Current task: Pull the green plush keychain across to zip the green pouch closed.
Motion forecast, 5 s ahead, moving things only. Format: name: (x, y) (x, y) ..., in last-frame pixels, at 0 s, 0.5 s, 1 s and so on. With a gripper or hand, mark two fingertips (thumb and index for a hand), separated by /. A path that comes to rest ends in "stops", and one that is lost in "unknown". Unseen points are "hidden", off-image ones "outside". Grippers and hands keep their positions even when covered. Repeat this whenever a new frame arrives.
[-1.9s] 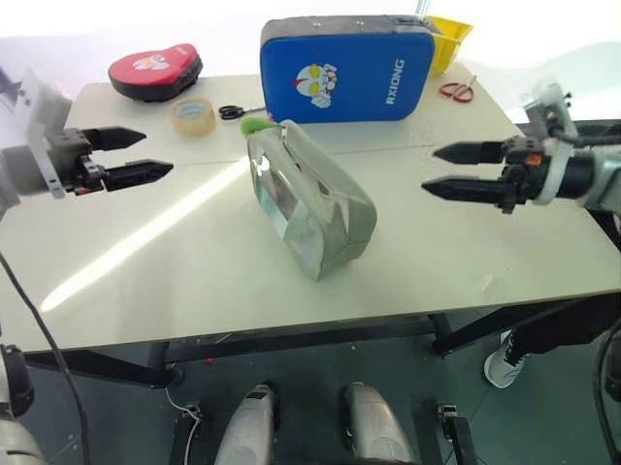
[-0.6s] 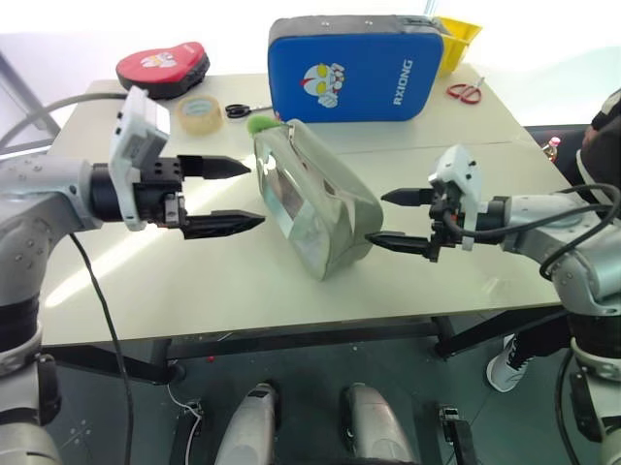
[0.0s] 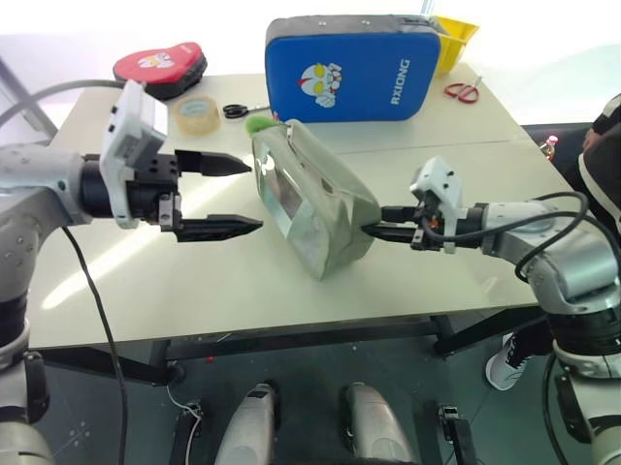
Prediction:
green pouch with clear window: (314, 198) (325, 171) (326, 175) (328, 176) (316, 174) (297, 194) (291, 203) (294, 204) stops
green plush keychain: (259, 126) (254, 128) (254, 129) (258, 129) (246, 129) (213, 166) (205, 184) (209, 187) (212, 188) (211, 188) (210, 180)
left gripper: (252, 170)/(264, 224) (245, 171)/(259, 220) (234, 160)/(251, 208) (235, 153)/(253, 202) (229, 152)/(249, 201) (217, 153)/(238, 201) (211, 147)/(233, 197) (188, 157)/(212, 200) (166, 169)/(191, 204) (185, 174)/(208, 210) (208, 183)/(219, 201)
right gripper: (365, 214)/(360, 229) (390, 163)/(391, 170) (420, 108)/(399, 144) (339, 139)/(324, 178) (322, 148)/(316, 162) (308, 159)/(307, 168) (305, 176)/(306, 194) (327, 167)/(329, 203) (357, 159)/(359, 208) (363, 172)/(358, 194) (364, 177)/(357, 189)
bystander's hand: (589, 144)/(584, 149) outside outside (578, 137)/(573, 141) (573, 133)/(568, 138) (568, 131)/(562, 135) (564, 132)/(558, 135) outside outside outside outside

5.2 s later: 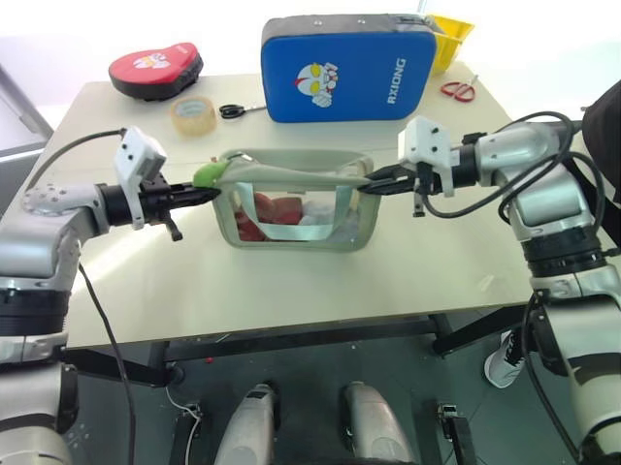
green plush keychain: (210, 175) (201, 166) (199, 179) (205, 171) (249, 153) (261, 165) (261, 166) (261, 166) (261, 166) (262, 163) (262, 153)
left gripper: (218, 188)/(221, 193) (211, 180)/(213, 184) (202, 173)/(217, 198) (205, 174)/(208, 178) (243, 156)/(244, 165) (248, 150)/(256, 201) (221, 158)/(235, 202) (223, 182)/(234, 210) (224, 191)/(229, 199) stops
right gripper: (363, 177)/(356, 189) (363, 177)/(356, 189) (363, 177)/(356, 189) (364, 177)/(357, 189) (363, 176)/(356, 187) (363, 176)/(356, 187) (362, 175)/(356, 186) (354, 158)/(348, 181) (341, 131)/(336, 173) (262, 133)/(259, 181) (261, 149)/(255, 162)

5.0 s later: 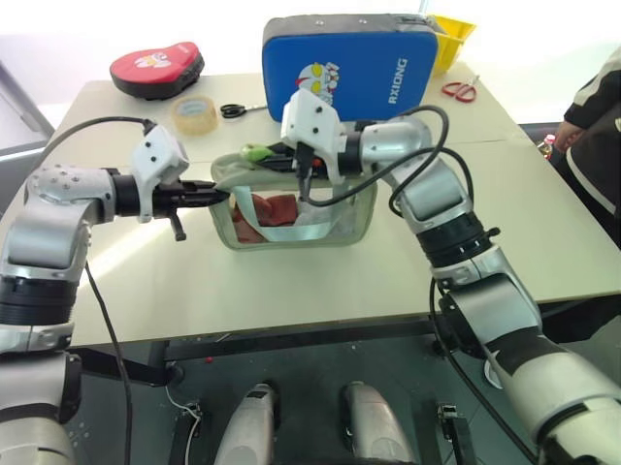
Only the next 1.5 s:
green plush keychain: (262, 153) (332, 141) (394, 166) (391, 202)
right gripper: (261, 149)/(255, 162) (332, 134)/(325, 145) (391, 158)/(384, 168) (384, 197)/(380, 205)
bystander's hand: (575, 145)/(564, 151) (581, 146)/(571, 151) (592, 151)/(581, 156) (601, 163)/(588, 169)

